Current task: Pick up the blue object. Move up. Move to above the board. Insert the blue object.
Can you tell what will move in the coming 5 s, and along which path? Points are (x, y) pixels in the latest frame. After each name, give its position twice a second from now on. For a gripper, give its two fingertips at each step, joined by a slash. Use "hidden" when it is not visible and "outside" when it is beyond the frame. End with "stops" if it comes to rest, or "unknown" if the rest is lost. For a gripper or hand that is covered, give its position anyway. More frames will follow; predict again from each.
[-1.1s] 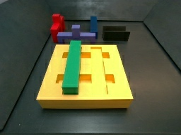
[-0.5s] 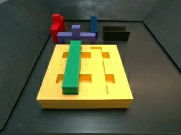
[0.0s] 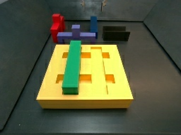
robot gripper: (84, 11)/(102, 12) (85, 13)/(102, 14) (86, 15)/(102, 16) (86, 19)/(101, 19) (85, 23)/(101, 24) (86, 25)/(99, 26) (89, 24)/(97, 25) (90, 24)/(98, 24) (90, 24)/(98, 24) (89, 23)/(97, 23) outside

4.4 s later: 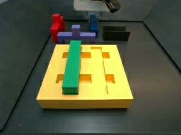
blue rectangular bar: (94, 26) hidden hidden hidden hidden hidden hidden (101, 6) (101, 25) (101, 45) (102, 65)
robot gripper: (89, 23)/(97, 23) outside outside outside outside outside outside outside outside outside (93, 59)/(108, 59)

